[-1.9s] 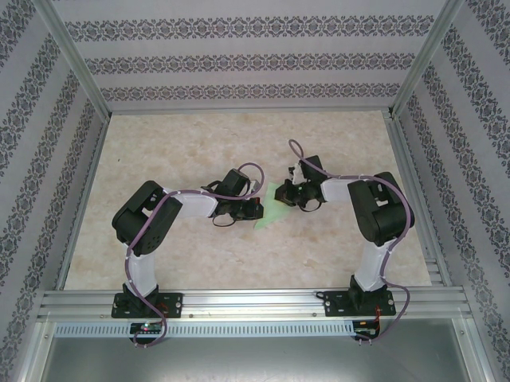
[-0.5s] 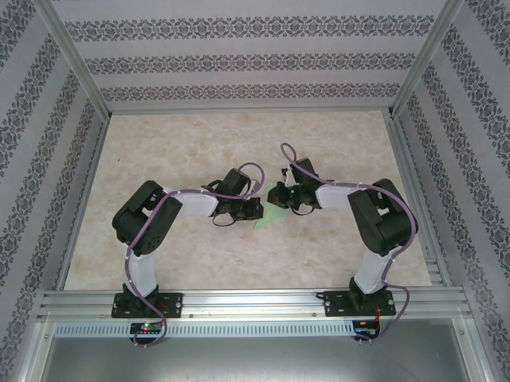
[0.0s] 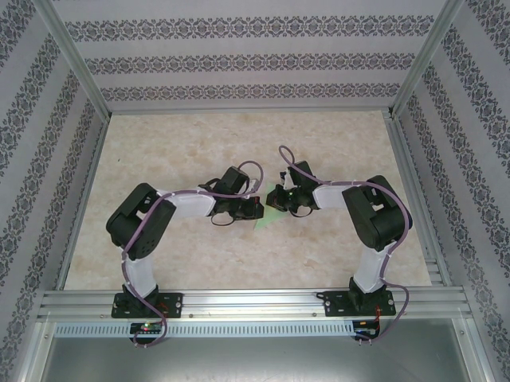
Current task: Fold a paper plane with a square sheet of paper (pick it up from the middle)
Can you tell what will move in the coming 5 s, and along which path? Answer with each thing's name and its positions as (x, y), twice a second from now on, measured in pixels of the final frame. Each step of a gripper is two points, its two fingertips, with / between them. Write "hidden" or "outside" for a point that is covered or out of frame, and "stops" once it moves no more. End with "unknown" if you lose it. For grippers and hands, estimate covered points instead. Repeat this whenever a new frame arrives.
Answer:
robot's left gripper: (262, 216)/(263, 216) (265, 219)/(267, 219) (262, 225)/(264, 224) (258, 229)/(259, 228) (257, 225)/(258, 225) (264, 217)/(264, 217) (266, 216)/(266, 216) (258, 226)/(258, 226) (253, 232)/(253, 232) (259, 224)/(260, 224) (259, 225)/(259, 225)

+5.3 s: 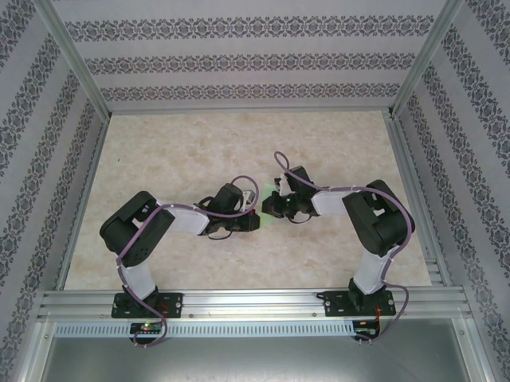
light green folded paper: (272, 203) (271, 203) (270, 202) (270, 202) (269, 204) (269, 204) (268, 203) (263, 191) (256, 173) (254, 170) (247, 174)
robot's left gripper: (259, 225)/(259, 225) (259, 225)/(259, 225) (258, 226)/(259, 226) (257, 224)/(261, 224) (238, 204)/(257, 201) (211, 204)/(236, 198) (208, 209)/(232, 199) (222, 205)/(241, 193) (241, 194)/(249, 185) (245, 188)/(247, 185) (237, 186)/(238, 186)
robot's right gripper: (261, 211)/(261, 211) (264, 207)/(264, 207) (281, 184)/(281, 184) (284, 178)/(289, 181) (266, 201)/(274, 206) (263, 200)/(270, 205) (259, 201)/(264, 204) (258, 197)/(259, 197) (247, 174)/(247, 175) (246, 174)/(247, 176) (263, 171)/(275, 181)

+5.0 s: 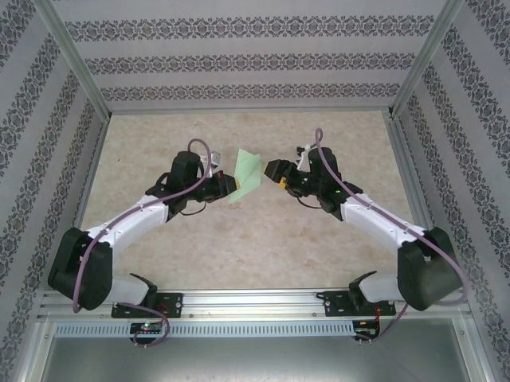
light green folded paper: (247, 174) (242, 180) (237, 187) (237, 191) (237, 191) (238, 192) (243, 200) (248, 206) stops
robot's left gripper: (238, 186)/(239, 186) (212, 183)/(213, 183) (228, 196)/(233, 198) (233, 192)/(250, 190) (187, 199)/(207, 189) (185, 200)/(205, 190) (187, 204)/(207, 192) (199, 213)/(217, 200) (217, 214)/(230, 203) (229, 219)/(242, 209) (234, 218)/(244, 209)
robot's right gripper: (263, 171)/(274, 181) (290, 183)/(310, 194) (306, 193)/(326, 206) (289, 200)/(309, 211) (226, 195)/(240, 199) (229, 196)/(242, 200) (240, 213)/(253, 212) (242, 207)/(255, 209) (248, 211)/(260, 214) (250, 208)/(259, 212) (251, 207)/(259, 212)

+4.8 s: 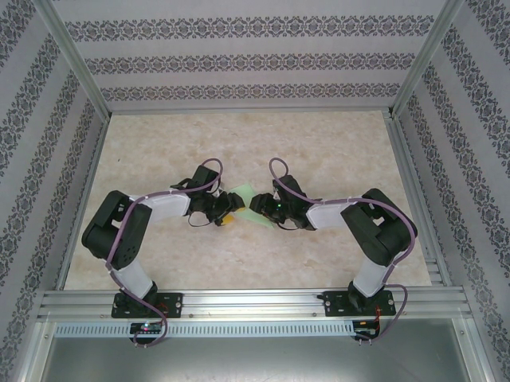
robot's left gripper: (233, 219)/(243, 209) (236, 217)/(244, 209) (242, 210)/(245, 208) (245, 206)/(246, 205) (244, 206)/(244, 206) (242, 207)/(243, 207) (242, 207)/(243, 207) (237, 202)/(241, 198) (225, 194)/(233, 185) (229, 203)/(236, 195) (237, 203)/(242, 198)
robot's right gripper: (251, 207)/(259, 212) (251, 206)/(259, 212) (254, 205)/(264, 211) (252, 210)/(266, 206) (245, 222)/(256, 210) (252, 221)/(258, 213) (250, 218)/(256, 211) (254, 210)/(255, 209) (256, 207)/(256, 207) (251, 206)/(251, 206) (250, 205)/(250, 205)

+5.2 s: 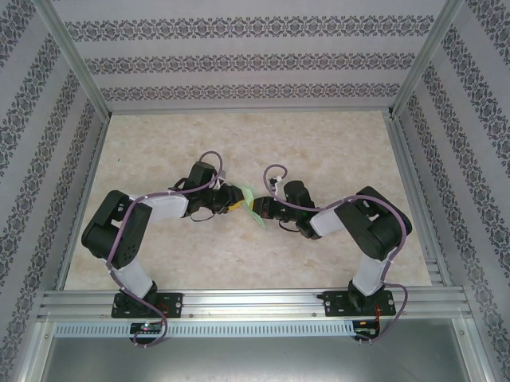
robot's left gripper: (240, 204)/(244, 199) (244, 202)/(248, 199) (246, 204)/(248, 201) (247, 207)/(249, 205) (247, 207)/(249, 205) (246, 208)/(248, 206) (247, 207)/(249, 205) (249, 203)/(252, 201) (254, 211)/(256, 209) stops
robot's right gripper: (250, 205)/(250, 205) (253, 210)/(254, 210) (253, 213)/(254, 213) (253, 213)/(253, 213) (253, 213)/(253, 213) (254, 214)/(257, 215) (258, 220)/(258, 220) (259, 219)/(259, 219) stops

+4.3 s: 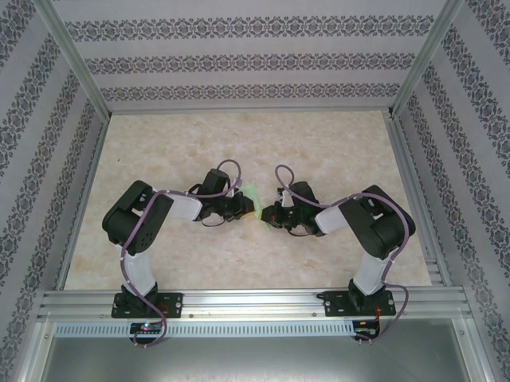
robot's right gripper: (259, 218)/(259, 218) (259, 218)/(260, 218) (262, 219)/(264, 220) (262, 220)/(264, 221) (263, 226)/(264, 227) (264, 227)/(266, 227) (264, 228)/(267, 229) (255, 216)/(256, 217) (257, 223)/(258, 223) (262, 230)/(262, 230) (264, 226)/(265, 226)

